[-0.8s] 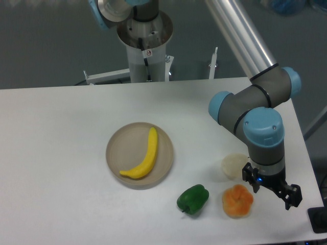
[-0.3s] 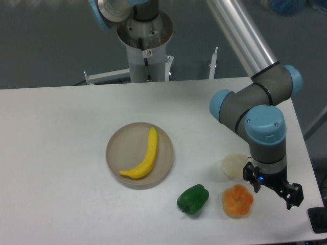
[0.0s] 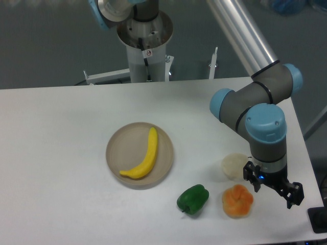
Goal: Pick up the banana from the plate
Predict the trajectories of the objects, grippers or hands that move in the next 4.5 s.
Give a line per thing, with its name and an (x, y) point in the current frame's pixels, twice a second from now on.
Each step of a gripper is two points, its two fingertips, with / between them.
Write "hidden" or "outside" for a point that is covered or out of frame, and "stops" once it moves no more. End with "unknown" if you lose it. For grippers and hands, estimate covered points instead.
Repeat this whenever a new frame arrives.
yellow banana: (145, 159) (145, 159) (145, 159) (145, 159) (145, 159) (145, 159) (145, 159) (156, 159) (171, 159) (187, 160)
gripper: (289, 205)/(259, 190) (289, 204)/(258, 190) (270, 175)/(240, 162) (216, 152)/(188, 141) (188, 155)/(162, 147) (167, 155)/(142, 146) (164, 157)/(140, 148) (157, 156)/(147, 153) (159, 157)/(150, 153) (197, 156)/(186, 153)

